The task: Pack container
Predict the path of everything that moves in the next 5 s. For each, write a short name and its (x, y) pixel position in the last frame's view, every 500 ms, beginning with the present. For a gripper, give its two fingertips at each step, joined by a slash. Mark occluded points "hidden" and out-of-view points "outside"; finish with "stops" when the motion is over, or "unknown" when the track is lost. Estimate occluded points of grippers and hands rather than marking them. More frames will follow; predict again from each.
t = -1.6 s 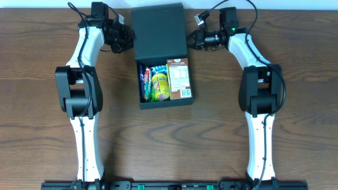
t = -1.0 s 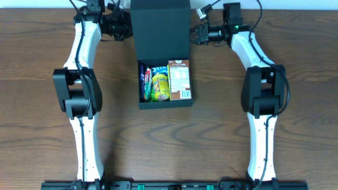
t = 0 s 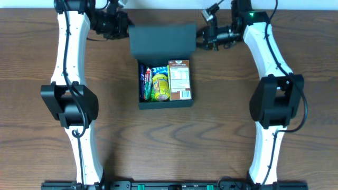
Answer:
dark green box with hinged lid: (164, 64) (165, 75) (165, 84) (166, 85) (166, 86) (166, 87) (166, 87) (166, 90) (166, 89) (166, 87) (166, 84)
left gripper: (134, 28)/(134, 32) (143, 40)/(142, 43) (152, 54)/(151, 56) (164, 74)/(162, 76) (166, 81)/(164, 82) stops
right gripper: (194, 43)/(194, 37) (194, 48)/(195, 43) (201, 48)/(201, 46) (233, 35)/(233, 32) (238, 41)/(238, 38) (206, 66)/(207, 64) (186, 94)/(186, 91) (186, 99)/(186, 97) (186, 112)/(187, 104) (186, 125)/(187, 112) (185, 123)/(187, 109)

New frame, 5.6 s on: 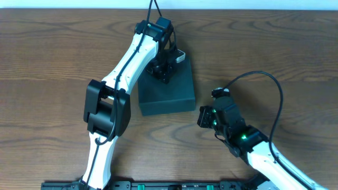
left gripper: (167, 82)/(165, 83) (168, 82)/(166, 83) (168, 81)/(166, 83) (173, 80)/(171, 81) (180, 79)/(178, 80) (182, 81)/(180, 82) (185, 82)/(183, 84) (185, 85)/(183, 86) (164, 73)/(162, 76) (138, 83)/(136, 86) (130, 95)/(129, 98)
right gripper: (198, 123)/(201, 109) (193, 120)/(196, 106) (189, 116)/(192, 103) (186, 115)/(189, 103) (185, 116)/(187, 104) (186, 115)/(187, 103) (186, 114)/(187, 103) (190, 114)/(192, 103) (209, 117)/(210, 99) (220, 128)/(219, 106) (217, 130)/(214, 110)

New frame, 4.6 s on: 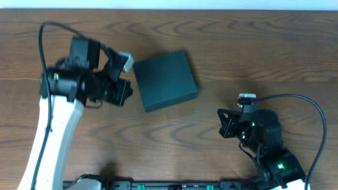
left gripper: (133, 91)/(131, 94) (129, 96)/(128, 100) (131, 95)/(131, 98) (136, 89)/(135, 91) (137, 83)/(137, 85) (139, 77)/(138, 79) (137, 94)/(131, 97) (132, 124)/(118, 128) (130, 146)/(108, 152) (129, 148)/(106, 153) (122, 128)/(94, 126)
right gripper: (220, 131)/(218, 110) (216, 130)/(213, 110) (210, 116)/(207, 101) (201, 93)/(199, 83) (198, 93)/(196, 86) (195, 96)/(195, 92) (198, 113)/(204, 108) (205, 136)/(219, 128) (209, 153)/(229, 143) stops

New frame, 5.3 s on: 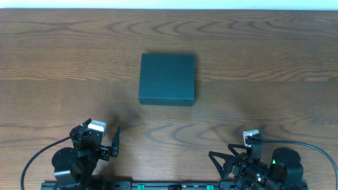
right gripper: (209, 153)/(228, 145) (209, 153)/(228, 145) (209, 153)/(228, 145) (208, 153)/(228, 145) (206, 154)/(225, 148) (209, 148)/(230, 143) (214, 139)/(237, 136) (219, 131)/(244, 129) (221, 128)/(246, 127) stops

